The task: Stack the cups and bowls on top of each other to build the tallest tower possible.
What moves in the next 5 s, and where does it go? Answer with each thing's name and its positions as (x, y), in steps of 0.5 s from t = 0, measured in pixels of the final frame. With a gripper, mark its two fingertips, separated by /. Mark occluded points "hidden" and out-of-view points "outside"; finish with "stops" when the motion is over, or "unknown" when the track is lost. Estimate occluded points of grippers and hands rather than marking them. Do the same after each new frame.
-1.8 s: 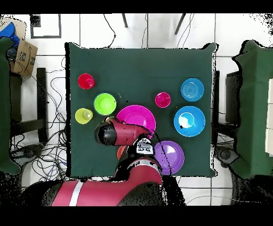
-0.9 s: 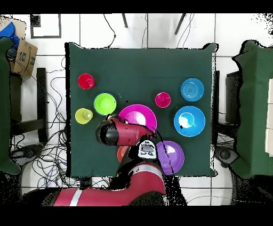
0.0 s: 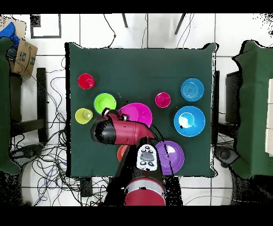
large magenta bowl: (133, 122) (125, 122) (118, 121) (116, 121) (117, 120) (120, 121) (123, 122) stops
gripper: (119, 110)/(119, 110) (109, 114)/(109, 114) (100, 112)/(100, 112) (100, 110)/(100, 110) (101, 110)/(101, 110) (104, 109)/(104, 109) (104, 107)/(111, 111) (107, 108)/(115, 112) (110, 108)/(118, 113) (122, 104)/(130, 109) (140, 105)/(147, 110)

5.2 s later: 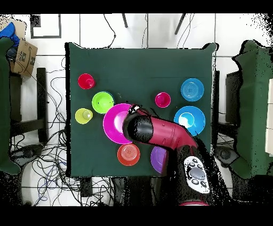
gripper: (140, 107)/(148, 112) (138, 117)/(145, 121) (139, 124)/(147, 128) (140, 130)/(148, 133) (130, 130)/(139, 132) (118, 125)/(126, 128) (121, 118)/(121, 118) (123, 107)/(123, 107) (121, 96)/(121, 96) (115, 91)/(115, 91) (109, 89)/(109, 89)

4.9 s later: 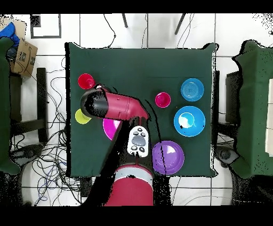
small green bowl: hidden hidden hidden (103, 102) (103, 102) (106, 101) (108, 97) (111, 90) (119, 86) (129, 84) (130, 84)
small blue bowl: hidden hidden hidden (104, 102) (104, 102) (106, 101) (108, 97) (111, 91) (118, 87) (128, 84) (129, 84)
gripper: (112, 90)/(112, 90) (108, 88)/(108, 88) (110, 91)/(110, 91) (108, 95)/(108, 95) (107, 99)/(107, 99) (110, 101)/(110, 101) (111, 96)/(111, 96) (113, 90)/(113, 90) (119, 87)/(119, 87) (131, 84)/(131, 84) (133, 84)/(133, 84)

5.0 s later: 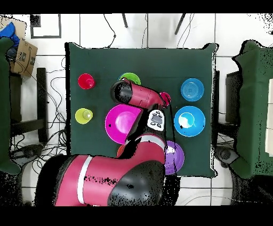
gripper: (133, 84)/(133, 84) (132, 83)/(132, 83) (132, 78)/(132, 78) (130, 72)/(130, 72) (138, 75)/(138, 75) (147, 84)/(155, 91) (147, 91)/(155, 96) (146, 102)/(154, 107) (151, 111)/(158, 116) (156, 116)/(164, 121) (152, 121)/(160, 125)

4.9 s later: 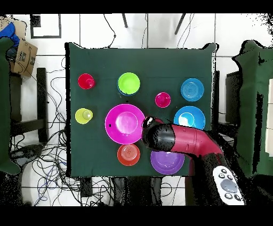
purple bowl: (167, 157) (167, 157) (167, 157) (167, 157) (167, 157) (167, 157) (166, 157) (162, 155) (168, 156) (172, 151) (173, 150)
gripper: (152, 121)/(160, 125) (149, 124)/(157, 127) (146, 127)/(154, 130) (146, 133)/(154, 136) (151, 136)/(159, 140) (150, 143)/(158, 145) (144, 150)/(152, 152) (145, 157)/(152, 159) (150, 157)/(157, 159) (157, 154)/(165, 157) (159, 151)/(167, 154)

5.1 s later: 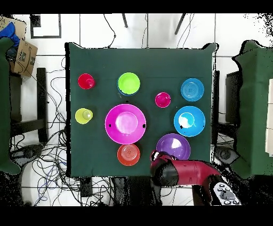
gripper: (159, 151)/(167, 154) (154, 151)/(162, 153) (149, 154)/(157, 156) (147, 154)/(154, 156) (149, 149)/(156, 150) (152, 141)/(161, 143) (151, 141)/(159, 143) (148, 144)/(156, 146) (151, 147)/(158, 148) (154, 146)/(161, 148) (155, 143)/(163, 145)

